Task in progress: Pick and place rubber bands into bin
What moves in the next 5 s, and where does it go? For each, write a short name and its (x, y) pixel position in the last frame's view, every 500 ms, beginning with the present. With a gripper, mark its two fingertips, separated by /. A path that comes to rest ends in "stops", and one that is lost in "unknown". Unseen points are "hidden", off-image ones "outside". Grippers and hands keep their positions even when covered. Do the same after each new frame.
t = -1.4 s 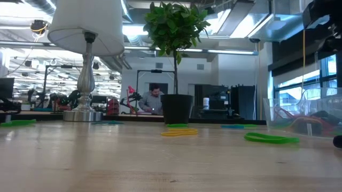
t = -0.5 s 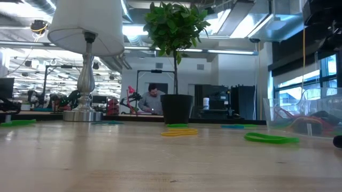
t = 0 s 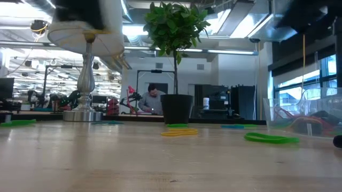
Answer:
yellow rubber band: (99, 44) (128, 41) (158, 38) (187, 35) (190, 38) (221, 76) (263, 132) stops
robot's left gripper: (103, 34)/(103, 34) (178, 36)/(178, 36) (194, 15)/(194, 15) (194, 13)/(194, 13) (194, 17)/(194, 17) (179, 32)/(177, 27) (165, 41)/(163, 37) (163, 42)/(162, 39) (134, 39)/(134, 38) (115, 30)/(115, 29) (112, 28)/(112, 28)
robot's right gripper: (274, 27)/(273, 30) outside/(207, 3) (172, 18)/(181, 30) (171, 26)/(172, 27) (172, 31)/(173, 32) (196, 39)/(196, 39) (260, 80)/(260, 80) (258, 80)/(258, 80) (241, 64)/(241, 64) (229, 65)/(230, 65) (268, 106)/(261, 106)

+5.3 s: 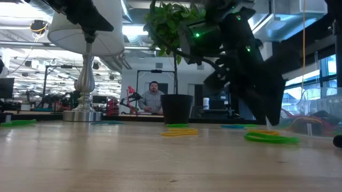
yellow rubber band: (263, 132) (244, 118) (225, 104) (239, 75) (277, 55) (307, 83) (315, 111) (305, 123) stops
robot's left gripper: (113, 29)/(113, 29) (113, 29)/(113, 29) (113, 29)/(113, 28) (113, 29)/(113, 29) (113, 28)/(113, 28) (113, 16)/(113, 16) (110, 15)/(109, 15) (109, 15)/(109, 15) (104, 35)/(104, 35) (57, 87)/(57, 86) (27, 106)/(28, 108)
robot's right gripper: (273, 126)/(262, 124) (273, 141)/(271, 140) (215, 95)/(215, 95) (233, 42)/(233, 42) (297, 41)/(297, 41) (315, 88)/(315, 88) (319, 93)/(318, 95) (327, 93)/(328, 97) (315, 91)/(319, 95) (302, 89)/(308, 93) (297, 88)/(304, 92)

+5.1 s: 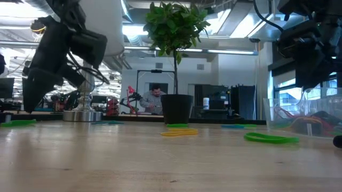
green rubber band: (18, 123) (18, 123) (73, 98) (152, 58) (163, 42) (174, 26) (184, 16) (203, 21) (269, 61) (320, 94) (322, 97)
robot's left gripper: (25, 109)/(26, 112) outside (69, 114)/(69, 114) (151, 62)/(151, 62) (183, 12)/(184, 12) (184, 8)/(184, 8) (184, 11)/(184, 10) (175, 11)/(175, 7) (157, 8)/(157, 4) (155, 11)/(155, 7) (155, 12)/(155, 7)
robot's right gripper: (297, 88)/(304, 92) (296, 88)/(304, 92) (278, 79)/(284, 85) (238, 37)/(239, 48) (197, 3)/(197, 15) outside/(180, 8) (180, 4)/(180, 5) (199, 17)/(199, 18) (284, 74)/(284, 74) (304, 95)/(304, 95) (306, 102)/(308, 103)

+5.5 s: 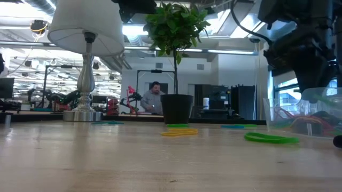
green rubber band: (324, 100) (323, 112) (322, 123) (322, 128) stops
red rubber band: hidden hidden hidden hidden hidden hidden hidden hidden hidden (324, 20) (314, 48)
robot's left gripper: (155, 12)/(156, 7) (155, 12)/(156, 7) (155, 12)/(156, 7) (151, 3)/outside (129, 1)/outside outside outside outside outside outside outside
robot's right gripper: (304, 101)/(310, 104) (302, 101)/(309, 104) (319, 102)/(325, 104) outside outside outside outside outside outside outside (291, 20)/(291, 20)

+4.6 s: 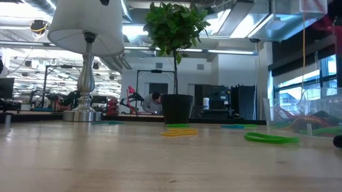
red rubber band: (324, 20) (312, 54) (313, 118) (313, 122) stops
robot's left gripper: outside outside outside outside outside outside (144, 5)/(144, 1) (154, 31)/(154, 31) (129, 69)/(131, 69) (121, 103)/(126, 103) (108, 119)/(112, 121)
robot's right gripper: outside (296, 28)/(296, 28) outside outside outside outside outside (309, 57)/(305, 62) (280, 48)/(279, 54) (277, 52)/(277, 57) (277, 52)/(277, 57)

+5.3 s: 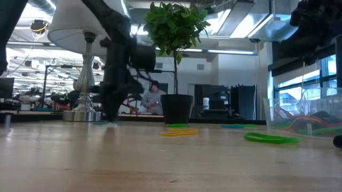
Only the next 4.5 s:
teal rubber band: (108, 122) (168, 70) (209, 44) (228, 37) (237, 32) (254, 45) (280, 68) (306, 92) (305, 107) (305, 118)
robot's left gripper: (109, 122)/(109, 122) (166, 72)/(166, 71) (209, 38)/(209, 38) (229, 27)/(229, 27) (239, 25)/(239, 25) (236, 28)/(238, 26) (226, 21)/(230, 16) (188, 24)/(189, 23) (147, 25)/(147, 25) (124, 13)/(124, 13)
robot's right gripper: (277, 52)/(277, 57) (277, 51)/(275, 55) (256, 25)/(251, 32) (239, 19)/(233, 27) (237, 21)/(234, 25) (236, 24)/(236, 24) (263, 37)/(263, 38) (303, 84)/(303, 84) (296, 95)/(303, 99) (281, 75)/(290, 81)

